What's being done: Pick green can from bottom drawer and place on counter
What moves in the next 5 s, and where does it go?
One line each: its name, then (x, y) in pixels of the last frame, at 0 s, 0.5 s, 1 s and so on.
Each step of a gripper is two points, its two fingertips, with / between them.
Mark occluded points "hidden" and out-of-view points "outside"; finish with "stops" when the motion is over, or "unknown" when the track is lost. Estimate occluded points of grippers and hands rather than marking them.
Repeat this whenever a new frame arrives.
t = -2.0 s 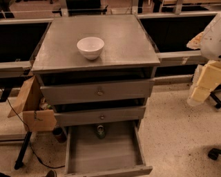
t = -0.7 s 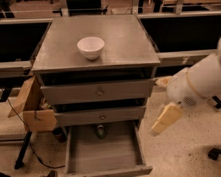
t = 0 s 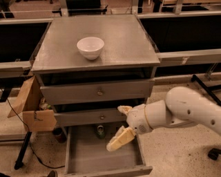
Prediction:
robot gripper: (108, 149)/(118, 108) (99, 147)/(111, 113) (97, 149)/(111, 118) (99, 153)/(113, 122) (102, 156)/(115, 128) (104, 158)/(116, 134) (98, 164)/(111, 143) (99, 164)/(111, 143) (97, 159)/(109, 139) (96, 153)/(108, 134) (95, 147)/(109, 130)

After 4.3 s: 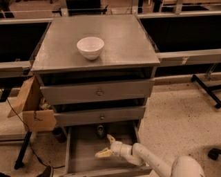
green can: (100, 132) (100, 132) (100, 132) (100, 132) (100, 132) (100, 132) (105, 132) (114, 133) (124, 133) (124, 139) (123, 141)
robot gripper: (96, 155)/(108, 135) (95, 149)/(109, 131) (94, 144)/(109, 127) (94, 139)/(109, 125) (93, 135)/(106, 126) (93, 133)/(104, 127) (98, 132)/(108, 127) (107, 132)/(116, 127) (118, 133)/(126, 127) (117, 139)/(126, 131) (114, 143)/(123, 132)

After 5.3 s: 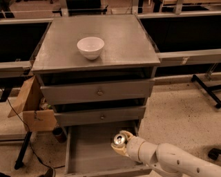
green can: (121, 142) (121, 134) (122, 125) (126, 112) (139, 92) (151, 71) (155, 48) (149, 28) (133, 20) (129, 26) (125, 32)
robot gripper: (112, 145)/(121, 132) (112, 136)/(122, 122) (112, 128)/(122, 113) (115, 115)/(127, 99) (126, 95)/(140, 78) (137, 75)/(153, 57) (141, 52)/(156, 33) (136, 33)/(149, 14) (121, 25)/(132, 7) (118, 30)/(128, 13) (115, 35)/(124, 19)

